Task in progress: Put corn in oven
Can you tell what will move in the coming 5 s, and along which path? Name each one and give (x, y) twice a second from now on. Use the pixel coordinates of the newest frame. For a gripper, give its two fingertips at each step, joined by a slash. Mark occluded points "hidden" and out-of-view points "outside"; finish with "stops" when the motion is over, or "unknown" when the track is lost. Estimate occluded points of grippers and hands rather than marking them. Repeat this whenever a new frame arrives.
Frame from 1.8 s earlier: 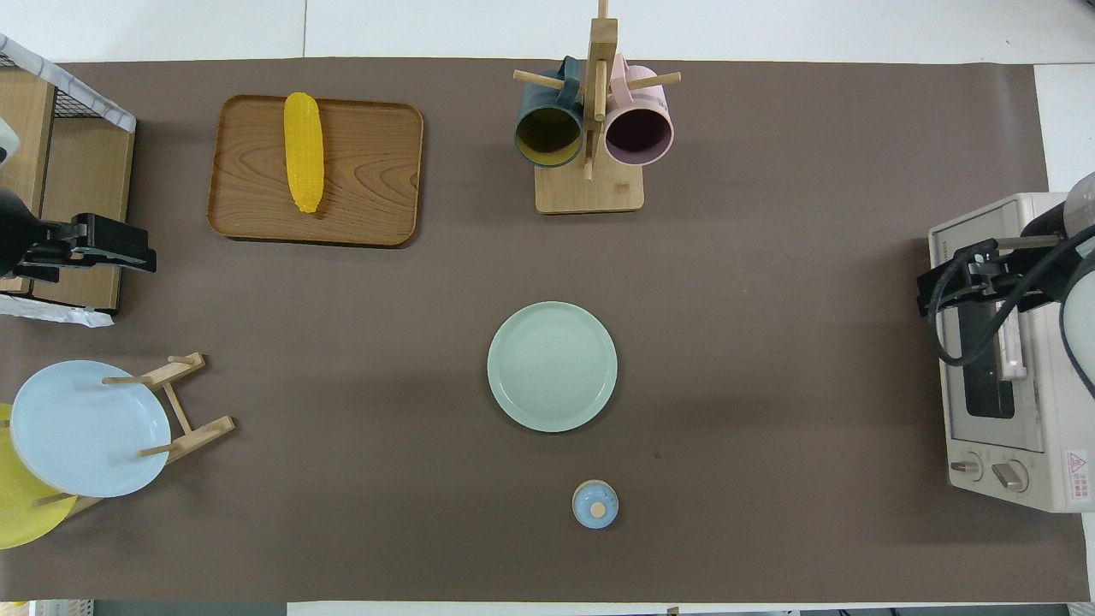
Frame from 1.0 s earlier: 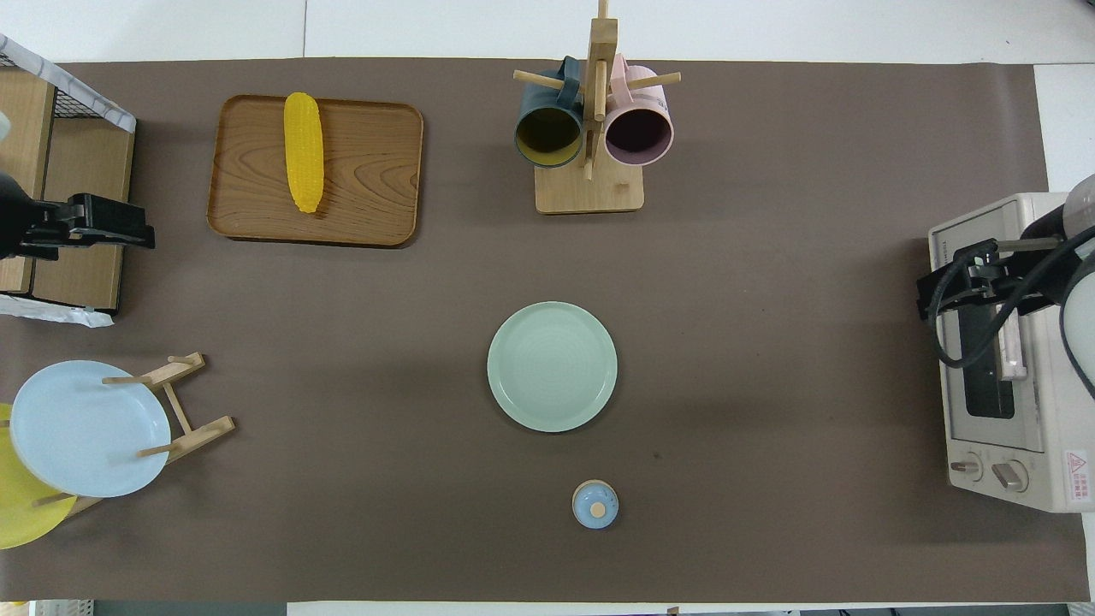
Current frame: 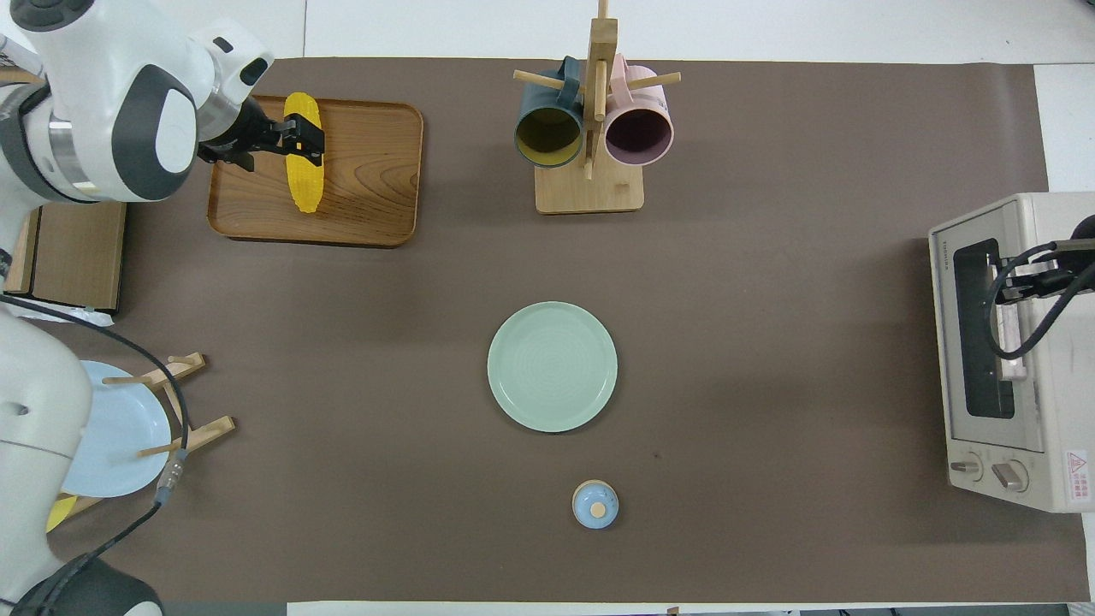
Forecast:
yellow corn cob: (303, 152) (303, 152) (303, 152) (303, 152) (302, 151) (341, 189) (459, 284) (534, 347) (546, 359) (554, 366) (554, 366)
oven door with glass window: (987, 327) (987, 327) (987, 327) (987, 327) (982, 327) (960, 328) (931, 331) (900, 334) (894, 335) stops
robot's left gripper: (313, 154)/(250, 160) (310, 137)/(250, 143) (325, 147)/(268, 150) (322, 146)/(284, 148) (319, 141)/(284, 143) (356, 172)/(316, 181) (492, 268)/(454, 275) (550, 325)/(512, 327) (568, 355)/(532, 356) (575, 355)/(518, 357) (525, 331)/(460, 336)
robot's right gripper: (1003, 293)/(1000, 294) (1012, 309)/(1012, 309) (1014, 322)/(1013, 322) (1018, 326)/(1017, 327) (1002, 327)/(1001, 327) (967, 327)/(966, 327) (901, 330)/(900, 330) (845, 334)/(844, 334) (825, 342)/(825, 342) (818, 350)/(818, 350) (797, 337)/(793, 337)

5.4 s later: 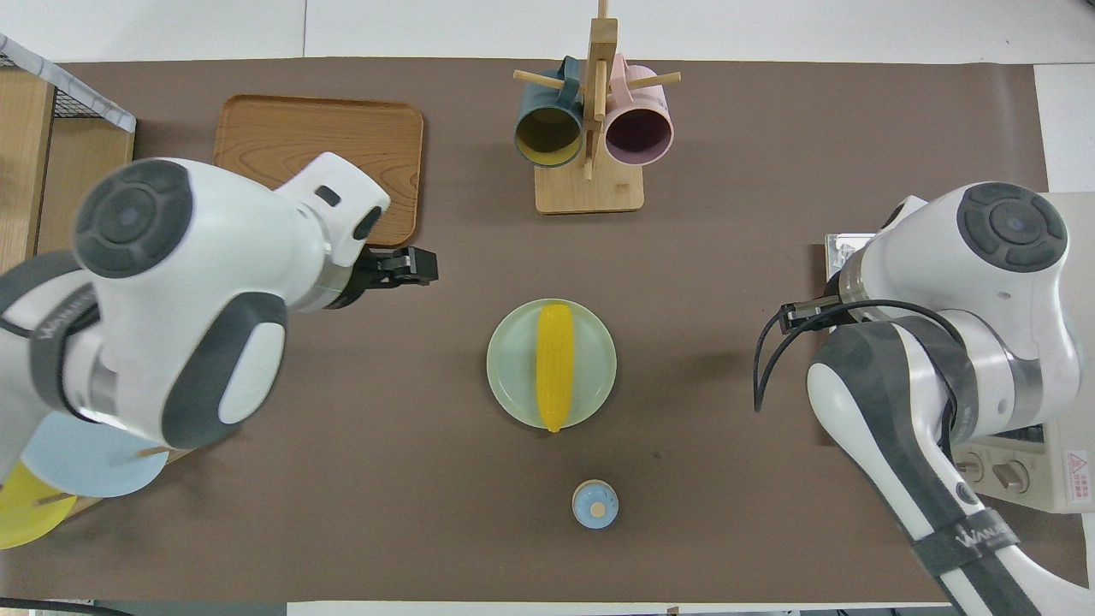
yellow corn cob: (554, 366) (554, 366) (554, 366) (554, 366) (554, 366) (561, 369) (603, 344) (703, 323) (802, 315) hidden hidden
light green plate: (553, 366) (553, 366) (553, 366) (553, 366) (553, 366) (559, 367) (600, 341) (701, 325) (825, 321) (920, 325) hidden
robot's left gripper: (421, 272)/(348, 284) (213, 239)/(131, 248) (170, 283)/(83, 289) (167, 298)/(75, 300) (160, 281)/(67, 284) (167, 282)/(75, 285) (172, 282)/(81, 284) (172, 275)/(80, 276) stops
robot's right gripper: (833, 319)/(792, 326) (767, 325)/(693, 348) (648, 344)/(569, 353) (509, 360)/(443, 365) (505, 369)/(468, 375) (510, 383)/(500, 384) (538, 367)/(537, 368) (629, 318)/(627, 318) (755, 334)/(753, 334) (859, 338)/(857, 339) (914, 339)/(912, 339)

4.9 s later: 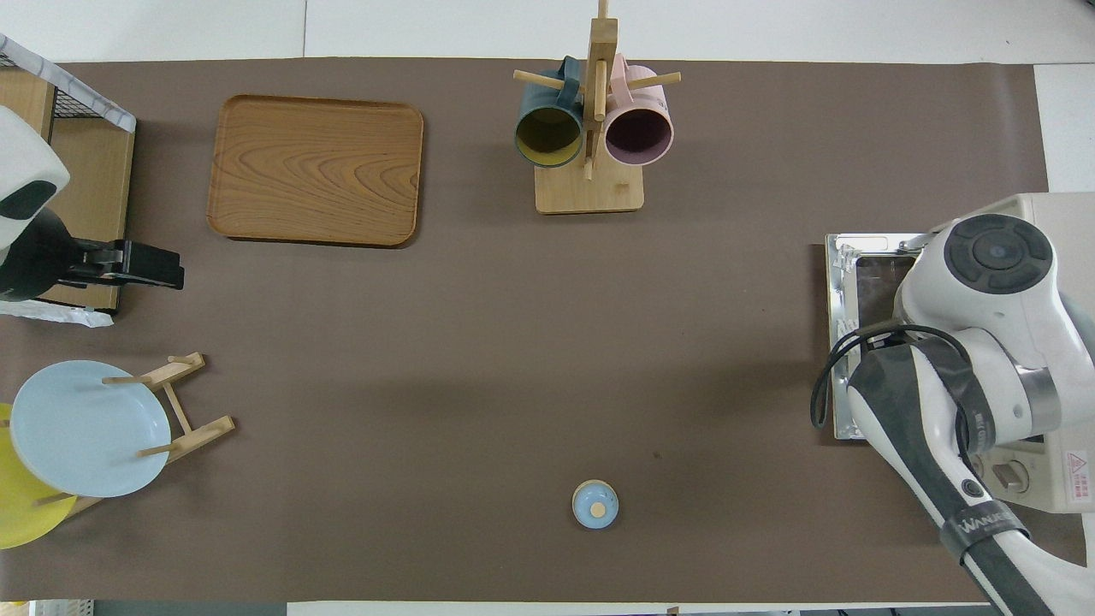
yellow corn cob: hidden hidden hidden hidden (979, 323) (979, 323) (979, 323) (988, 322) (1003, 320) hidden hidden
light green plate: hidden hidden hidden hidden (974, 327) (974, 327) (974, 327) (982, 326) (996, 323) hidden hidden
oven door with glass window: (886, 335) (886, 335) (886, 335) (886, 335) (886, 335) (886, 335) (886, 335) (893, 334) (926, 331) (987, 327) (987, 327)
robot's right gripper: (909, 339)/(907, 340) (927, 339)/(919, 341) (936, 332)/(909, 340) (886, 324)/(873, 328) (816, 355)/(815, 355) (823, 390)/(822, 390) (826, 395)/(825, 395) (831, 394)/(831, 394) (890, 375)/(889, 375) (1014, 355)/(1013, 355) (1017, 348)/(1017, 348)

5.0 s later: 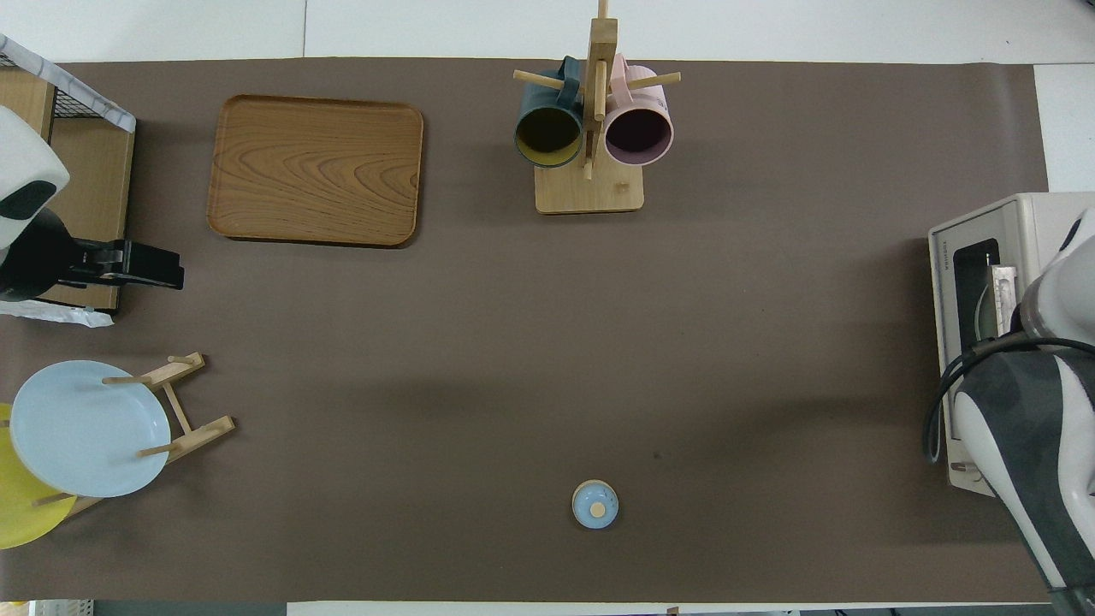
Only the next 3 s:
robot's right gripper: (1018, 347)/(1017, 348) (990, 330)/(989, 330) (944, 320)/(943, 320) (984, 329)/(931, 339) (1013, 308)/(926, 321) (1014, 297)/(926, 310) (1018, 288)/(929, 300)

